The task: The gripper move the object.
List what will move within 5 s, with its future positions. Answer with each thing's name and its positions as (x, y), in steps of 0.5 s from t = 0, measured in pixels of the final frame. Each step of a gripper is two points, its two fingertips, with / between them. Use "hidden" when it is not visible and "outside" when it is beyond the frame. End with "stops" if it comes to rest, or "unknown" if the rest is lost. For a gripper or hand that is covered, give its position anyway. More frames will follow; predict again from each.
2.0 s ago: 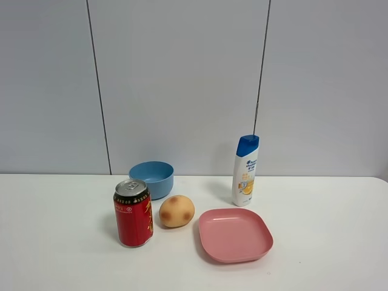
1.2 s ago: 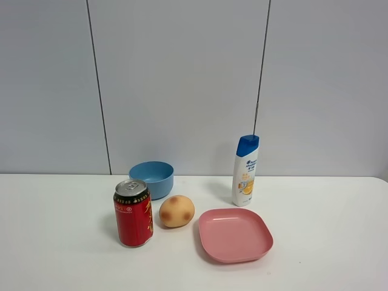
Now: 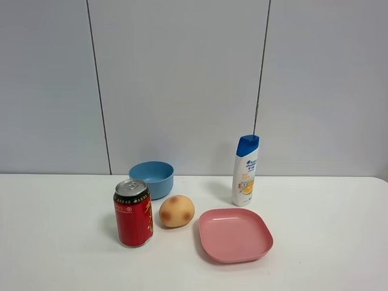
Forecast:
black robot gripper: outside outside outside outside (159, 102)/(209, 85) (149, 127)/(194, 106) (133, 168)/(171, 139) (112, 198)/(150, 166) (115, 213)/(151, 180) (117, 227)/(152, 195) (120, 224)/(149, 198)

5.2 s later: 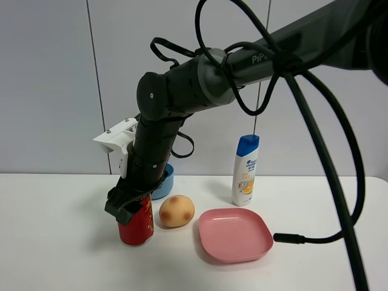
red drink can: (135, 212) (140, 175) (175, 86) (262, 20) (341, 86) (337, 168) (319, 188) (312, 205) (302, 211) (298, 213) (297, 213)
black robot gripper: (121, 222)/(148, 199) (126, 182)/(154, 159) (159, 92)/(190, 76) (241, 25)/(281, 12) (314, 92)/(363, 79) (314, 168)/(358, 165) (299, 186)/(339, 187) (294, 203)/(331, 206) (284, 208)/(321, 211) (280, 210)/(317, 212) (278, 211)/(319, 210)

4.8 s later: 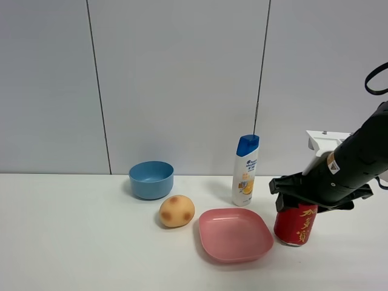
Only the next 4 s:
black robot gripper: (279, 210)/(317, 212) (281, 199)/(323, 197) (298, 147)/(330, 144) outside outside outside outside outside outside

